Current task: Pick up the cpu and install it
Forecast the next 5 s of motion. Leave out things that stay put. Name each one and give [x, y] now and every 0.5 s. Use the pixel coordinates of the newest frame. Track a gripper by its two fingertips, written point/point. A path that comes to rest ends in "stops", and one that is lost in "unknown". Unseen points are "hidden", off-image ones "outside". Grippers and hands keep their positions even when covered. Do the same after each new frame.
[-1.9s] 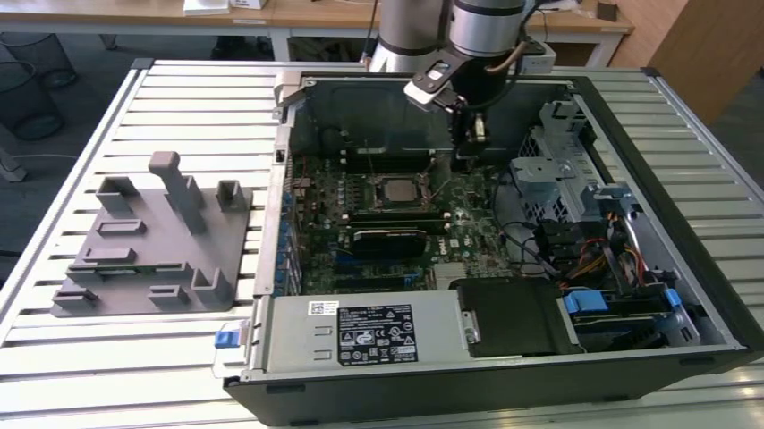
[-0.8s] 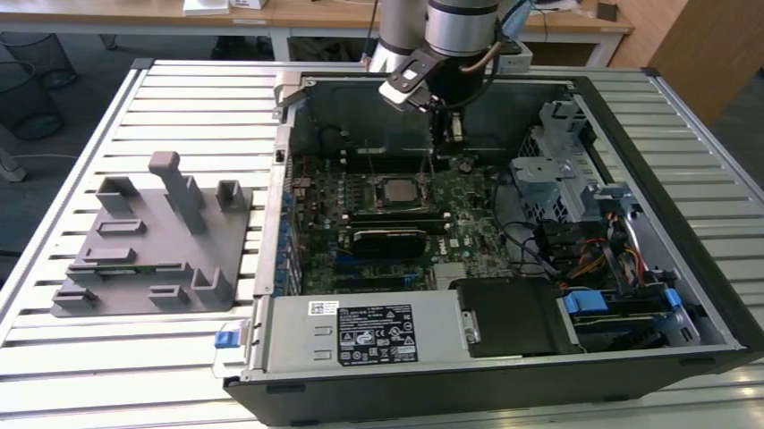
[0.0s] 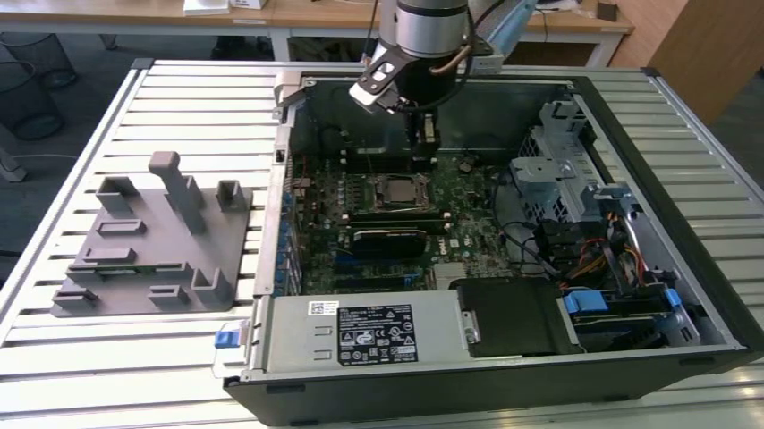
metal CPU socket lever: [421, 185] [417, 187] [412, 189] [408, 191] [406, 194] [405, 197] stops
gripper: [415, 178]/[415, 177] [401, 181]/[401, 181] [393, 185]/[393, 185] [390, 189]/[390, 189] [388, 193]/[388, 193] [387, 195]/[387, 195] [387, 197]/[387, 196] stops

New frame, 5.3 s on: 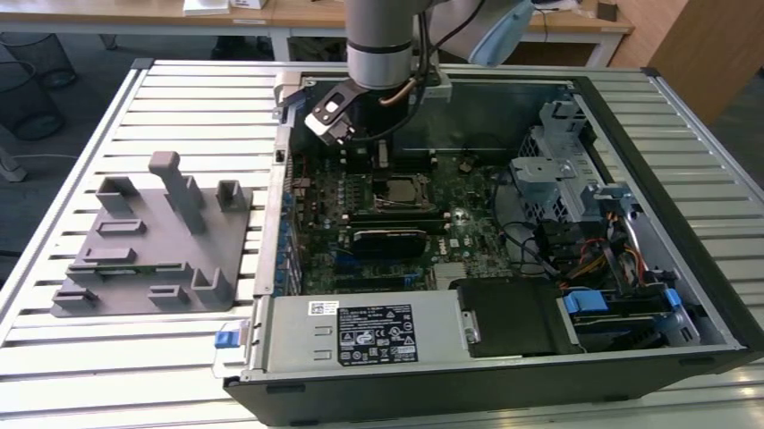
gripper: [378, 197]/[378, 196] [378, 199]/[378, 198] [378, 199]/[378, 198] [378, 196]/[378, 195] [379, 194]/[379, 194] [384, 194]/[384, 194] [386, 194]/[386, 193] [389, 194]/[389, 193] stops

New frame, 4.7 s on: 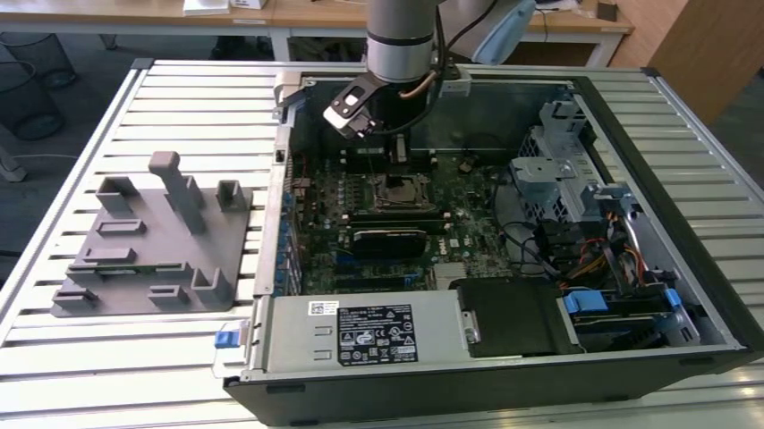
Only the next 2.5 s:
gripper: [393, 192]/[393, 192] [393, 188]/[393, 188] [394, 183]/[394, 182] [395, 175]/[395, 175] [395, 169]/[395, 169] [396, 164]/[396, 164]

